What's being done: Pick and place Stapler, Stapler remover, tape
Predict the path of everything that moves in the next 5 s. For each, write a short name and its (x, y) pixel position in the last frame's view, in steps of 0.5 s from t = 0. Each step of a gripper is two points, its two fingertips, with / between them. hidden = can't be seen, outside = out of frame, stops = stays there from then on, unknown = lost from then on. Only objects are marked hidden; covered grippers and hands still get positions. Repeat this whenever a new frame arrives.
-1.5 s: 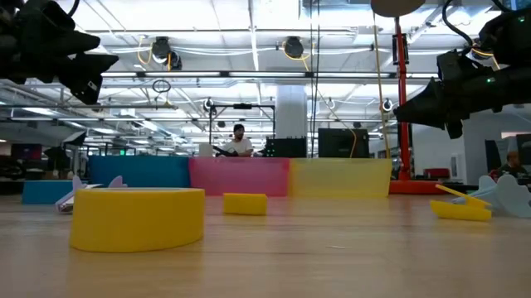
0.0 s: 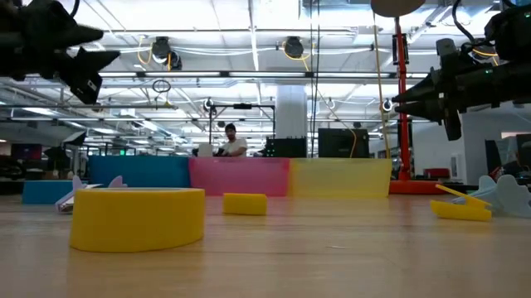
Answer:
robot's left gripper: (119, 49)/(105, 29) (129, 39)/(121, 17) (135, 48)/(139, 23) outside outside outside outside outside outside outside outside

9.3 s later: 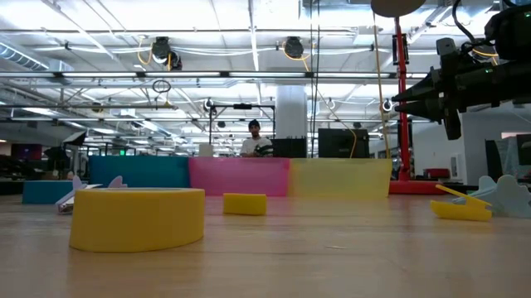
robot's left gripper: outside outside (45, 87)/(63, 76) (149, 81)/(162, 71) (195, 23)/(206, 11) (215, 42)/(226, 31) (287, 79)/(295, 68) (307, 81)/(317, 72) (304, 86)/(313, 78) (310, 118)/(320, 112) (307, 138)/(316, 133)

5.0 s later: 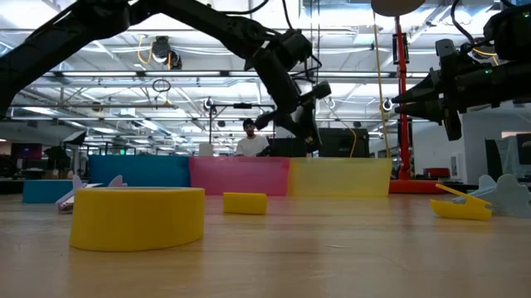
black stapler: hidden hidden hidden hidden hidden hidden hidden (335, 86) (323, 93) (309, 100) (309, 100)
robot's left gripper: (307, 138)/(316, 133) (312, 146)/(323, 140) (308, 147)/(319, 142) (305, 149)/(316, 144) (309, 160)/(320, 155) (319, 147)/(330, 141) (317, 107)/(327, 101) (323, 103)/(332, 96) (304, 113)/(310, 109) (285, 118)/(290, 116) (290, 116)/(295, 114)
robot's right gripper: (393, 104)/(395, 112) (393, 104)/(395, 111) (393, 104)/(395, 112) (393, 104)/(395, 112) (393, 104)/(395, 112) (393, 105)/(396, 112) (393, 104)/(396, 110) (393, 83)/(395, 89) (376, 65)/(377, 72) (356, 54)/(354, 65) (340, 65)/(336, 81)

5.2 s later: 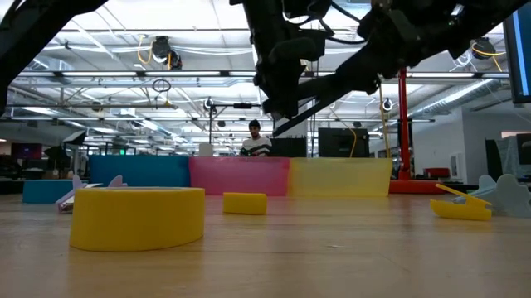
black stapler: (309, 100) (311, 99) (312, 99) (312, 101) (321, 111) (331, 126) (338, 146) (342, 162) (344, 174) (344, 179) (344, 180)
robot's left gripper: (289, 117)/(293, 115) (291, 116)/(295, 115) (292, 116)/(295, 114) (289, 116)/(298, 113) (265, 94)/(277, 87) (254, 53)/(273, 45) (254, 52)/(277, 41) (262, 44)/(286, 30) (273, 50)/(297, 35) (245, 60)/(267, 52) (201, 73)/(222, 74)
robot's right gripper: (336, 75)/(331, 90) (324, 80)/(320, 95) (326, 81)/(322, 91) (325, 84)/(323, 94) (325, 96)/(326, 101) (336, 127)/(343, 127) (339, 142)/(349, 143) (334, 153)/(344, 154) (337, 164)/(351, 166) (338, 114)/(349, 117) (367, 87)/(371, 91)

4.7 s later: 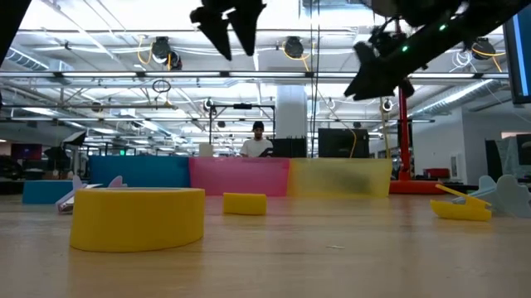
robot's left gripper: (227, 60)/(248, 57) (172, 84)/(194, 83) (126, 95)/(151, 81) (116, 111)/(143, 96) (120, 110)/(148, 92) stops
robot's right gripper: (347, 94)/(355, 98) (379, 88)/(381, 90) (407, 59)/(407, 60) outside outside outside outside outside outside outside outside

